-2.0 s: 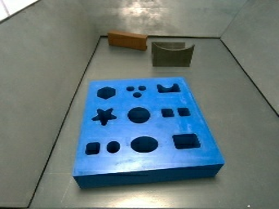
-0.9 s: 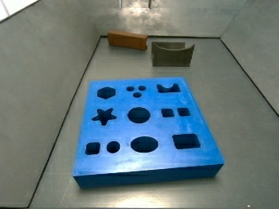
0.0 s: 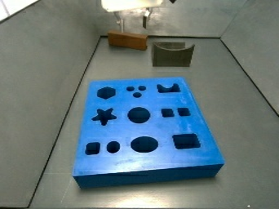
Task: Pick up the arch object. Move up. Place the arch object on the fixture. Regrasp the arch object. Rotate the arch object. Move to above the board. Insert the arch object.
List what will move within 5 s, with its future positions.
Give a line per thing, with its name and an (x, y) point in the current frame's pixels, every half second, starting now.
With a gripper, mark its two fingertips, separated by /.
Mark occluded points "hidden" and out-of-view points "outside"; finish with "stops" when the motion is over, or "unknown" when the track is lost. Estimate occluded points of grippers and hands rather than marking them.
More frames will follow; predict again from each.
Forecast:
brown arch block: (128, 40) (128, 40) (128, 41) (130, 42) (129, 41) (129, 40) (128, 32) (128, 22) (128, 12) (127, 5) hidden
gripper: (145, 29)/(124, 32) (143, 39)/(127, 44) (142, 43)/(127, 49) (139, 47)/(132, 50) (139, 47)/(132, 50) (137, 46)/(130, 48) (138, 36)/(131, 39) (138, 29)/(131, 31) (139, 19)/(131, 21) (139, 8)/(131, 9) outside/(132, 0)

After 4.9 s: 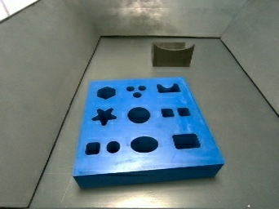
brown arch block: hidden (143, 4) (163, 7) (167, 7) (171, 6) (175, 7) (174, 11) (174, 21) (173, 29) (173, 33) (173, 37)
gripper: outside (154, 11)/(142, 12) (169, 14)/(156, 15) (177, 13)/(163, 14) (186, 9)/(172, 10) (187, 9)/(172, 9) (187, 8)/(172, 8) (184, 20)/(170, 20) (181, 42)/(169, 41) (192, 38)/(163, 38) (197, 12)/(166, 13)

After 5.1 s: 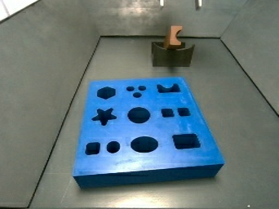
gripper: (198, 8)/(166, 8) outside outside outside outside outside outside outside (198, 3)/(167, 2) (194, 26)/(165, 27) (185, 42)/(169, 43)

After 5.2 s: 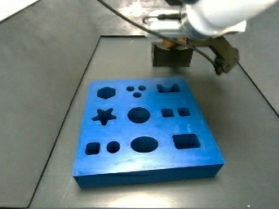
brown arch block: (172, 38) (162, 16) (147, 6) (130, 2) (127, 4) (127, 8) (127, 13) (127, 20) (126, 27) (127, 37) (128, 38)
gripper: (182, 39)/(169, 40) (170, 14)/(157, 14) outside outside outside outside outside outside (132, 15)/(119, 15) (133, 27)/(120, 27) (133, 27)/(120, 27)

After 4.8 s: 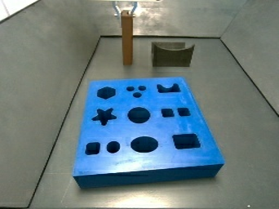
brown arch block: (128, 38) (128, 38) (128, 38) (128, 38) (128, 38) (128, 38) (128, 38) (128, 38) (128, 38) (128, 38) (129, 23)
gripper: (133, 27)/(120, 27) (139, 28)/(115, 27) (141, 12)/(112, 12) (140, 5)/(111, 3) (138, 6)/(113, 2) (134, 8)/(117, 1) (130, 9)/(121, 0) (125, 9)/(125, 0) (124, 24)/(126, 13) (126, 33)/(126, 28) (126, 15)/(125, 10)

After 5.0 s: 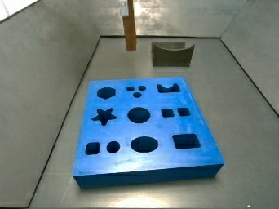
brown arch block: (129, 23) (129, 13) (128, 4) hidden hidden (142, 7) (141, 9) (137, 9) (143, 11) (160, 14) (176, 22)
gripper: (126, 15)/(125, 10) outside outside outside outside outside outside outside outside outside outside

